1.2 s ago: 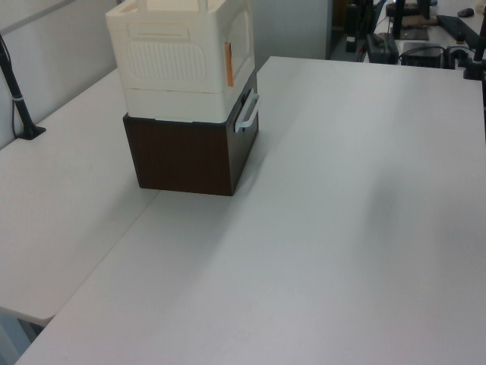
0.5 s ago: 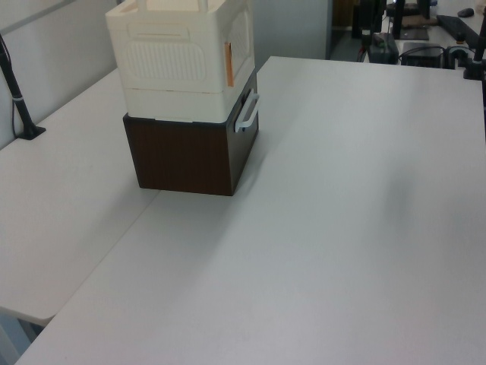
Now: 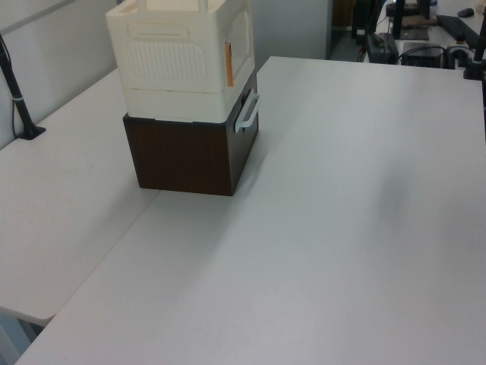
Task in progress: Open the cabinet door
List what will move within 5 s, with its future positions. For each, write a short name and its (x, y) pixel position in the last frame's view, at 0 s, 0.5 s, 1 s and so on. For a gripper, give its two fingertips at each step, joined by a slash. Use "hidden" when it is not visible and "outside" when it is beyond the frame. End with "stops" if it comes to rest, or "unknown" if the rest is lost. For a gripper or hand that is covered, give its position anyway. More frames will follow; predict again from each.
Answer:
cream cabinet door with orange handle: (238, 41) (238, 41) (238, 41) (238, 41) (237, 41) (236, 40) (240, 41) (255, 41) (278, 37) (294, 29) (297, 24)
gripper: (370, 35)/(361, 48) (316, 42)/(307, 53) (269, 49)/(260, 62) (239, 55)/(227, 67) (229, 53)/(220, 62) (226, 60)/(223, 63) (228, 59)/(225, 62) (268, 55)/(266, 58) (311, 44)/(311, 47) (352, 20)/(352, 29) outside/(384, 7)

